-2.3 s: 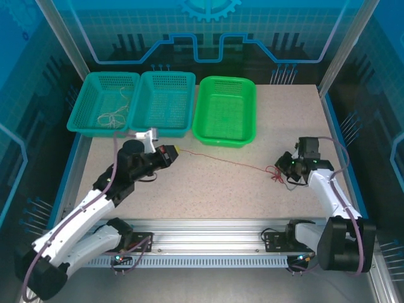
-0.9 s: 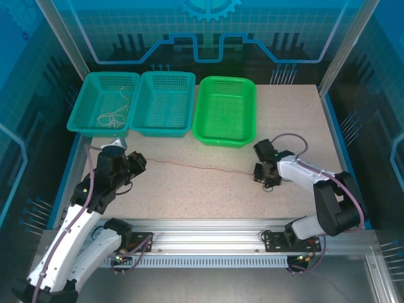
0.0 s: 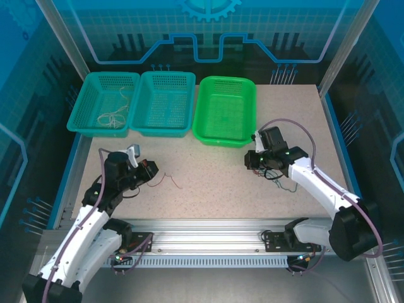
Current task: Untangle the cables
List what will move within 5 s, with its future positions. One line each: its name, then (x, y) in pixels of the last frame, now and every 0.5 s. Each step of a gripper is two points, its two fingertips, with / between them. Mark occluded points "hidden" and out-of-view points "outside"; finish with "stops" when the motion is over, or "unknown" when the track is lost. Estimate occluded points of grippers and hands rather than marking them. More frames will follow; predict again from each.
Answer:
thin red cable: (160, 180) (143, 189) (145, 190) (148, 189) (155, 184) (155, 137) (159, 117) (168, 116) stops
thin red cable: (256, 170) (238, 181) stops
thin green cable: (269, 175) (248, 180) stops
thin green cable: (282, 183) (266, 173) stops
robot's left gripper: (157, 165)/(157, 165) (154, 125)/(154, 125) (127, 145)/(134, 142) (115, 173)/(131, 165) (119, 168)/(138, 163) (116, 165)/(136, 163) (117, 167)/(138, 164) (129, 168)/(148, 163) (158, 168)/(170, 159) (202, 179)/(218, 175) (228, 189)/(237, 186)
robot's right gripper: (246, 161)/(247, 161) (235, 154)/(248, 153) (181, 184)/(194, 179) (148, 192)/(156, 189) (149, 173)/(149, 172) (140, 105)/(141, 105) (149, 87)/(149, 87) (151, 107)/(168, 101) (216, 134)/(236, 128) (246, 171)/(267, 174) (247, 175)/(268, 181)

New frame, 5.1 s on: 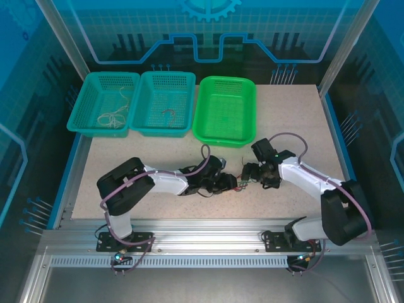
thin red cable: (239, 181) (223, 172) (208, 164) (186, 134) (175, 110) (178, 117) stops
thin green cable: (248, 181) (256, 180) (264, 179) (262, 180) (254, 181) (246, 179) (241, 180) (242, 182) (251, 183) (258, 184) (256, 184)
thin green cable: (266, 173) (273, 173) (280, 174) (277, 173) (268, 169) (261, 165) (256, 165) (256, 168) (266, 171) (274, 174) (272, 173)
robot's left gripper: (231, 187)/(236, 185) (231, 181)/(231, 181) (198, 171)/(198, 171) (171, 137)/(171, 136) (160, 107)/(163, 105) (164, 107)/(169, 101) (210, 173)/(216, 170) (230, 178)/(235, 175) (230, 168)/(230, 168) (217, 169)/(217, 169) (232, 181)/(240, 178)
robot's right gripper: (247, 177)/(267, 182) (257, 178)/(257, 178) (277, 175)/(277, 175) (276, 173)/(276, 173) (265, 169)/(265, 169) (253, 170)/(253, 170) (248, 170)/(249, 170) (246, 169)/(246, 169) (252, 167)/(255, 168) (271, 172)/(271, 172) (263, 170)/(264, 170)

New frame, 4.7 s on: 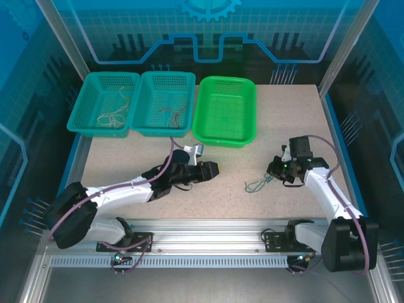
thin green cable: (258, 184) (254, 183) (256, 182) (251, 178) (203, 158) (176, 139) (165, 103) (216, 85) (230, 107) (241, 125) (241, 125)
thin green cable: (275, 173) (271, 173) (271, 174) (281, 171) (288, 175) (276, 180) (276, 180) (275, 175) (271, 161) (263, 146) (241, 128)
robot's left gripper: (215, 170)/(220, 169) (241, 186)/(249, 182) (255, 177)/(255, 177) (221, 166)/(221, 165) (182, 152)/(182, 152) (160, 120)/(160, 120) (148, 80)/(149, 79) (204, 76)/(204, 76) (214, 96)/(219, 92) (188, 113)/(194, 112) (157, 160)/(167, 159)
robot's right gripper: (269, 171)/(269, 171) (263, 170)/(264, 170) (264, 170)/(265, 171) (271, 169)/(271, 169) (283, 174)/(283, 174) (270, 178)/(271, 178) (271, 176)/(271, 177) (271, 177)/(272, 177) (271, 169)/(272, 169) (256, 135)/(256, 135) (224, 111)/(228, 112)

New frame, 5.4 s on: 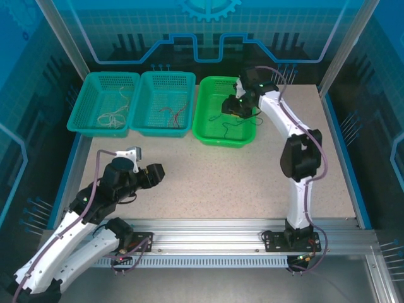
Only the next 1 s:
robot's left gripper: (148, 171)/(162, 168) (124, 164)/(148, 159) (113, 165)/(136, 159)
robot's right gripper: (223, 112)/(231, 115) (263, 133)/(281, 134) (272, 147)/(292, 147)

